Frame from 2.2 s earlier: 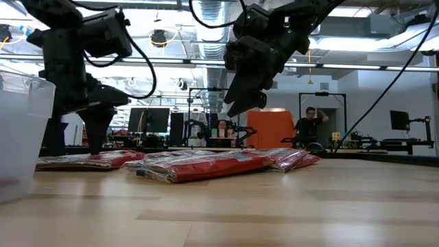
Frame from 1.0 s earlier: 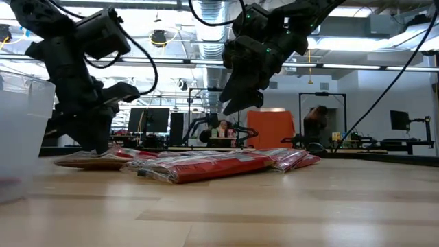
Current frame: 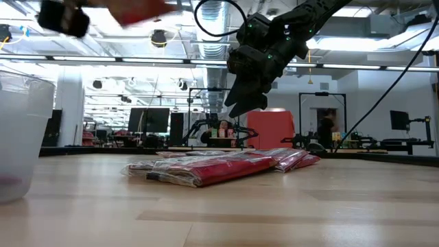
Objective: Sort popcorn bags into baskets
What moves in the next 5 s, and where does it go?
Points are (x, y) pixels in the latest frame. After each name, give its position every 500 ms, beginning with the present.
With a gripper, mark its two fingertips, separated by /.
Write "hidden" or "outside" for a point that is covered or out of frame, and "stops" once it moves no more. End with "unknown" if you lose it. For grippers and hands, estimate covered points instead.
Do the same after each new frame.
red popcorn bag: (127, 3) (33, 29) (6, 81) (3, 95) (3, 121) (3, 144) stops
red popcorn bag: (193, 156) (193, 156) (193, 156) (193, 156) (193, 156) (193, 156) (193, 156) (193, 156) (193, 156) (197, 155) (201, 148)
robot's left gripper: outside outside outside outside outside outside (70, 34)/(88, 13) (131, 100)/(150, 90) (155, 147)/(178, 132) (178, 170)/(194, 157) (188, 163)/(188, 163)
robot's right gripper: (227, 104)/(232, 116) (227, 103)/(232, 116) (227, 103)/(232, 116) (227, 103)/(232, 116) (227, 103)/(232, 116) (227, 103)/(232, 116) (222, 102)/(230, 111) (228, 107)/(238, 117) (231, 109)/(240, 118) (230, 109)/(240, 118) (233, 106)/(243, 114)

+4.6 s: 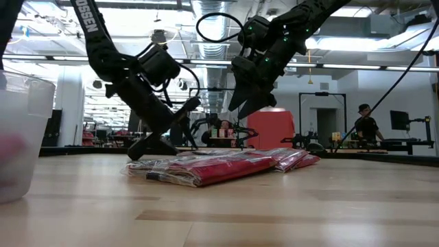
red popcorn bag: (199, 155) (201, 146) (176, 108) (110, 47) (72, 27) hidden hidden hidden hidden hidden hidden
robot's left gripper: (179, 170)/(190, 162) (189, 156)/(189, 156) (174, 104)/(174, 104) (107, 37)/(107, 37) (5, 1)/(5, 1) outside outside outside outside outside (122, 71)/(136, 56)
robot's right gripper: (230, 109)/(240, 118) (236, 101)/(245, 110) (242, 86)/(251, 95) (242, 86)/(251, 95) (243, 86)/(252, 96) (243, 87)/(252, 96) (243, 87)/(252, 96) (243, 87)/(252, 96) (244, 88)/(253, 97) (245, 89)/(255, 98) (264, 127)/(276, 132)

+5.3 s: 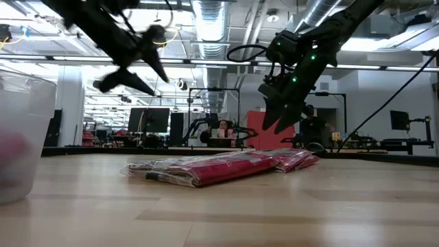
red popcorn bag: hidden hidden hidden (214, 153) (203, 130) (165, 52) (99, 22) (16, 77) (8, 105) (7, 120) (7, 130)
robot's left gripper: (157, 92)/(168, 80) (190, 139)/(201, 128) (207, 164)/(219, 154) (212, 163)/(219, 156) (216, 132)/(216, 131) (159, 36)/(159, 36) outside outside outside outside outside
robot's right gripper: (263, 129)/(276, 133) (253, 149)/(265, 151) (247, 156)/(259, 157) (235, 157)/(246, 159) (240, 106)/(249, 111) (261, 76)/(269, 83) (257, 88)/(264, 94) stops

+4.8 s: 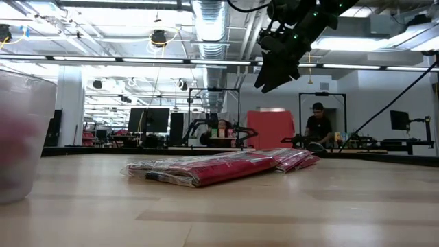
red popcorn bag: (274, 158) (274, 158) (274, 158) (273, 159) (267, 159) (263, 159) (257, 159) (251, 142) (246, 114) (241, 85) (158, 33)
red popcorn bag: (294, 161) (294, 161) (294, 161) (293, 160) (287, 160) (282, 160) (276, 160) (269, 160) (262, 160) (255, 160) (254, 160)
red popcorn bag: (203, 169) (203, 169) (203, 169) (202, 169) (197, 169) (194, 169) (190, 170) (181, 171) (171, 174) (160, 176) (158, 176)
robot's left gripper: outside (71, 20)/outside (175, 74)/(187, 59) (229, 132)/(240, 114) (244, 154)/(255, 135) (238, 149)/(250, 130) (216, 161)/(231, 146) (224, 158)/(237, 144) (236, 156)/(237, 156) (232, 86)/(232, 86) (143, 4)/(143, 4)
robot's right gripper: (256, 87)/(263, 92) (270, 111)/(279, 118) (297, 140)/(305, 142) (306, 142)/(313, 143) (299, 162)/(307, 161) (294, 162)/(302, 162) (290, 161)/(298, 161) (280, 157)/(289, 159) (279, 157)/(289, 159) (275, 132)/(284, 136) (274, 124)/(282, 128)

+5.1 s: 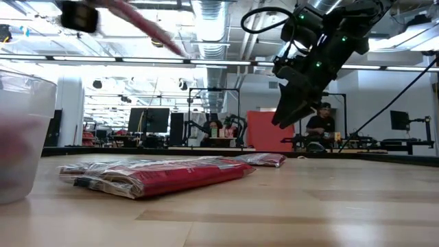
robot's left gripper: outside outside outside outside outside outside outside (8, 38)/(26, 13) (149, 75)/(158, 60) (215, 134)/(222, 121) (240, 154)/(250, 144)
robot's right gripper: (273, 124)/(282, 128) (274, 124)/(282, 128) (273, 123)/(282, 128) (274, 124)/(283, 129) (274, 125)/(283, 129) (274, 125)/(283, 129) (274, 125)/(283, 129) (277, 128)/(289, 132) stops

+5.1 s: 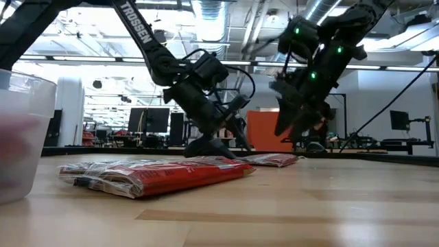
red popcorn bag: (264, 160) (244, 156) (218, 118) (160, 85) (81, 55) (2, 25) hidden hidden hidden hidden hidden
robot's left gripper: (239, 160)/(250, 150) (244, 164)/(254, 153) (243, 128)/(243, 127) (138, 42)/(139, 41) outside outside outside outside outside outside (105, 67)/(120, 42)
robot's right gripper: (277, 135)/(291, 139) (261, 159)/(275, 163) (275, 128)/(286, 133) (280, 103)/(290, 109) (277, 118)/(286, 122) (276, 119)/(285, 124) (276, 119)/(285, 124) (276, 119)/(285, 124) (276, 119)/(285, 124) (276, 119)/(284, 123) (276, 120)/(281, 126)

